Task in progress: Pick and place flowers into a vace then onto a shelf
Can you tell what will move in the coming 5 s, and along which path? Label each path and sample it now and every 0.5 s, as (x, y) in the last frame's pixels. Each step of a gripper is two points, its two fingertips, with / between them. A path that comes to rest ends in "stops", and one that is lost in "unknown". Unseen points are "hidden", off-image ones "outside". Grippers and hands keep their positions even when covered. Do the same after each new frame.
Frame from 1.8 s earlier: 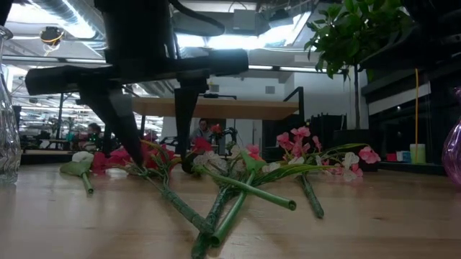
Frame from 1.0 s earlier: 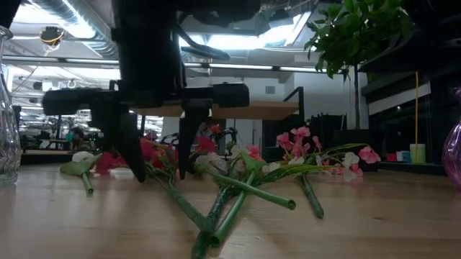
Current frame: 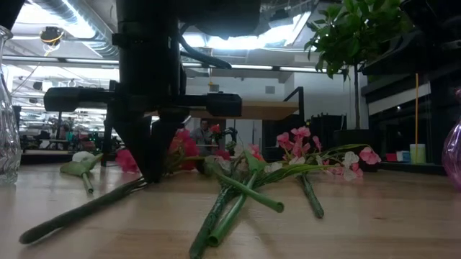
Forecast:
red flower bunch: (140, 170) (146, 143) (150, 113) (153, 80) (176, 46) (169, 12) (163, 9) (150, 10) (120, 9) (71, 7) hidden
robot's left gripper: (150, 179)/(151, 179) (150, 149)/(151, 149) (149, 111)/(150, 111) (146, 83)/(147, 83) (179, 46)/(180, 45) (182, 12)/(183, 12) (175, 7)/(175, 7) outside outside outside outside
robot's right gripper: (368, 69)/(367, 69) (368, 69)/(367, 69) (367, 69)/(367, 69) (367, 68)/(367, 68) (366, 63)/(365, 63) (363, 51)/(362, 52) (360, 39)/(359, 40) stops

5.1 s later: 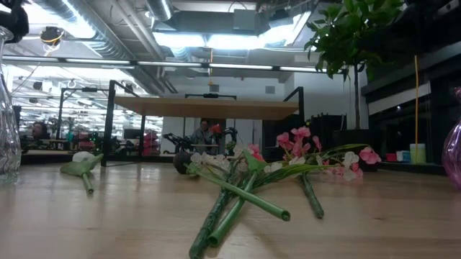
clear glass vase: (6, 119) (6, 119) (6, 119) (6, 119) (6, 119) (6, 119) (6, 119) (5, 122) (4, 130) (2, 135) (3, 135)

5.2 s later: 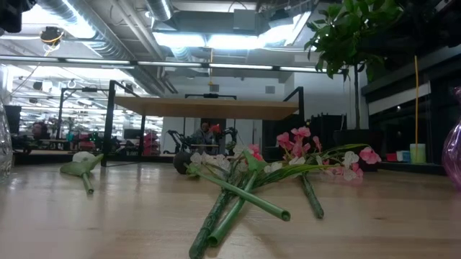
robot's left gripper: outside outside outside outside outside (104, 22)/(104, 22) (121, 47)/(121, 47) (129, 28)/(129, 28) outside (189, 19)/(189, 19) (199, 54)/(199, 54)
robot's right gripper: (360, 43)/(360, 43) (360, 42)/(360, 43) (360, 42)/(360, 43) (360, 44)/(360, 45) (360, 45)/(360, 45) (360, 45)/(360, 45) (360, 45)/(360, 45) (360, 44)/(360, 45) (360, 44)/(360, 45) (357, 27)/(357, 28) outside

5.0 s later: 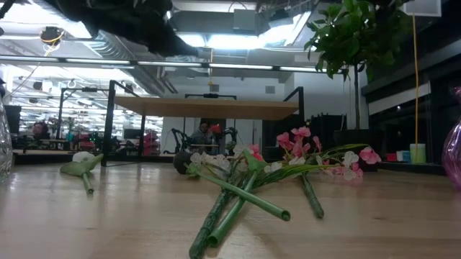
robot's left gripper: (199, 54)/(199, 54) (203, 61)/(203, 61) (203, 62)/(203, 62) (202, 63)/(202, 63) (200, 66)/(200, 66) (200, 67)/(198, 67) (200, 71)/(195, 73) (190, 78)/(182, 79) (179, 81)/(168, 78) (162, 101)/(148, 98) (145, 126)/(129, 123)
robot's right gripper: outside outside outside outside (311, 0)/(311, 1) stops

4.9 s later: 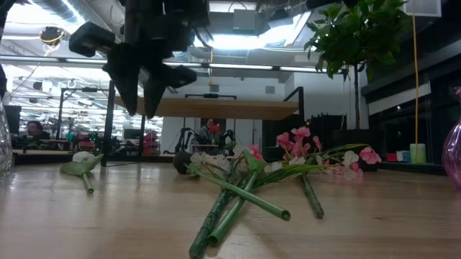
white rose: (81, 168) (81, 168) (81, 168) (81, 168) (83, 168) (87, 169) (101, 166) (131, 148) (155, 122) (176, 102) (197, 82)
black rose with long stem: (224, 183) (224, 183) (224, 183) (224, 183) (224, 183) (224, 183) (224, 183) (243, 181) (271, 177) (269, 176) (267, 174)
robot's left gripper: (148, 120)/(132, 116) (134, 139)/(119, 135) (126, 139)/(111, 135) (112, 153)/(97, 149) (95, 166)/(79, 163) (93, 177)/(77, 174) (96, 173)/(94, 173) (130, 150)/(130, 150) (156, 122)/(155, 122) (170, 106)/(170, 107) (192, 88)/(192, 88)

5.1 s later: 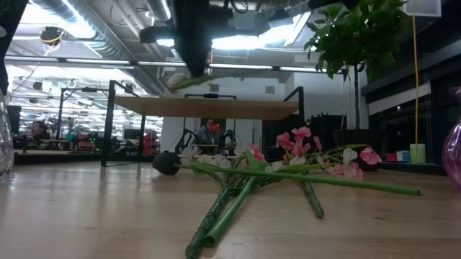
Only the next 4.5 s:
white rose: (202, 78) (219, 64) (230, 46) (243, 28) (257, 16) (268, 13) (272, 9) (271, 12) (272, 19) (274, 24)
robot's left gripper: (199, 81)/(199, 81) (217, 66)/(217, 66) (234, 53)/(234, 54) (247, 29)/(247, 29) (257, 12)/(257, 12) (266, 2)/(266, 2) (269, 4)/(268, 5) (268, 7)/(267, 7) (271, 4)/(269, 7) outside/(265, 4)
robot's right gripper: (313, 2)/(313, 3) (312, 2)/(312, 3) (288, 14)/(288, 14) (281, 13)/(281, 13) (276, 10)/(275, 17) outside/(267, 17) outside/(263, 13) (266, 3)/(265, 9) (267, 8)/(267, 8) (268, 22)/(268, 22)

